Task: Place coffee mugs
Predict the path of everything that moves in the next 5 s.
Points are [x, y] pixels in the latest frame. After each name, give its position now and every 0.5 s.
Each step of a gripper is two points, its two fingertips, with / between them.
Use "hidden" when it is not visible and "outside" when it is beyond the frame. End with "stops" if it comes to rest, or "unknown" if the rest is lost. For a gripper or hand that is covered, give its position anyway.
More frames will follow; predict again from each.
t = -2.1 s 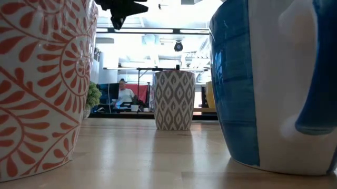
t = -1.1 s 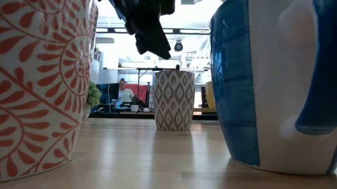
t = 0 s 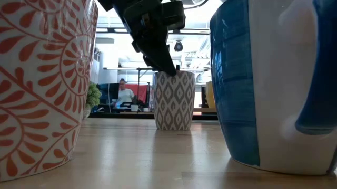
gray and white diamond-patterned mug: [174, 100] [171, 100] [177, 98] [185, 74] [190, 47] [195, 59] [199, 71] [198, 78] [195, 89] [193, 97] [193, 99]
robot's left gripper: [173, 80]/[173, 77] [178, 92]/[178, 90] [181, 101]/[181, 100] [191, 74]/[191, 74] [194, 42]/[194, 42] [193, 45]/[193, 45] [202, 77]/[202, 77] [203, 79]/[203, 79] [194, 91]/[194, 91] [195, 98]/[195, 98] [195, 98]/[195, 98]
robot's right gripper: [270, 38]/[269, 41] [271, 39]/[270, 42] [273, 39]/[272, 42] [274, 39]/[272, 42] [274, 40]/[272, 43] [272, 46]/[271, 48] [272, 48]/[271, 50] stops

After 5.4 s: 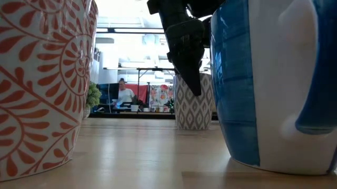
gray and white diamond-patterned mug: [194, 101] [194, 101] [195, 101] [196, 101] [196, 101] [196, 101] [196, 101] [196, 101] [195, 101] [195, 100] [201, 64]
robot's left gripper: [196, 97]/[196, 96] [200, 86]/[201, 85] [197, 69]/[197, 67] [157, 56]/[157, 55] outside [103, 15]/[103, 13] [112, 20]/[111, 17] [110, 22]/[109, 20] [108, 25]/[107, 22] stops
robot's right gripper: [273, 49]/[272, 51] [273, 49]/[272, 51] [275, 50]/[274, 53] [241, 42]/[238, 47] [218, 23]/[217, 28] [202, 28]/[202, 33] [190, 71]/[191, 73] [192, 89]/[192, 89] [190, 106]/[191, 105] [189, 113]/[190, 112] [188, 80]/[188, 80]

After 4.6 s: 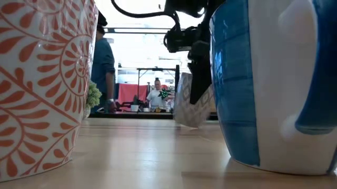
gray and white diamond-patterned mug: [195, 100] [203, 55] hidden hidden hidden hidden hidden hidden hidden hidden hidden
robot's left gripper: [108, 25]/[107, 22] [107, 26]/[106, 24] [105, 28]/[104, 26] [104, 28]/[104, 26] [108, 24]/[107, 22] [113, 19]/[113, 16] stops
robot's right gripper: [189, 112]/[189, 112] [192, 63]/[192, 63] [219, 60]/[219, 60] [243, 78]/[243, 78] [257, 92]/[257, 92] [261, 99]/[261, 99] [262, 100]/[262, 100] stops

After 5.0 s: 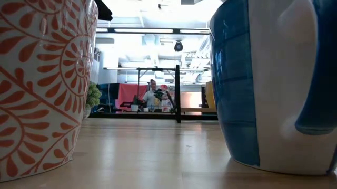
robot's left gripper: [113, 19]/[113, 16] [113, 19]/[113, 16] [113, 19]/[113, 17] [113, 19]/[113, 17] [114, 19]/[113, 16] [118, 10]/[117, 7] outside [126, 5]/[126, 2] [133, 17]/[133, 15] [69, 29]/[67, 25] [26, 59]/[22, 55]
robot's right gripper: [264, 100]/[264, 100] [263, 96]/[264, 96] [262, 72]/[263, 73] [251, 37]/[251, 39] [258, 1]/[258, 4] [245, 15]/[244, 18] [231, 31]/[231, 34] [243, 55]/[243, 57] [262, 63]/[261, 65] [261, 48]/[261, 51] [260, 47]/[260, 49]

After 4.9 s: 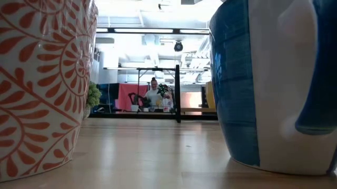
orange mug: hidden hidden hidden hidden hidden hidden hidden hidden [158, 27] [187, 34] [198, 48]
robot's left gripper: [25, 55]/[21, 50] [28, 76]/[20, 74] [33, 65]/[27, 62] [33, 71]/[24, 68] [36, 73]/[25, 69] [26, 93]/[14, 91] [39, 98]/[38, 98] [100, 82]/[100, 82] [160, 34]/[160, 34] [189, 36]/[189, 35] [199, 50]/[199, 50]
robot's right gripper: [260, 47]/[260, 49] [260, 47]/[260, 49] [264, 50]/[264, 52] [264, 50]/[264, 52] [264, 50]/[264, 52] [264, 50]/[264, 52] [265, 49]/[264, 51] [267, 51]/[266, 53] [263, 27]/[262, 29] [268, 29]/[267, 30] [270, 32]/[270, 33]

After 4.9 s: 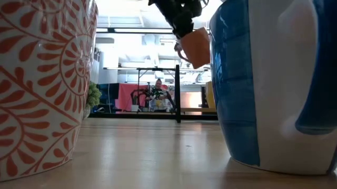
orange mug: [197, 48] [202, 49] [200, 57] [206, 74] [205, 80] [208, 77] [213, 74] [213, 74] [210, 70] [210, 67] [207, 74]
robot's left gripper: [197, 49]/[197, 49] [201, 51]/[201, 51] [202, 59]/[202, 59] [209, 78]/[209, 78] [207, 83]/[207, 83] [207, 83]/[207, 83] [213, 74]/[213, 74] [213, 74]/[213, 74] [209, 66]/[209, 66] [211, 65]/[211, 65] [209, 67]/[209, 67]
robot's right gripper: [269, 32]/[269, 33] [271, 33]/[271, 34] [271, 33]/[271, 34] [273, 35]/[272, 36] [271, 38]/[270, 39] [252, 43]/[251, 45] [233, 51]/[233, 54] [221, 50]/[223, 56] [219, 53]/[223, 58] [219, 54]/[224, 59] [215, 64]/[220, 68]

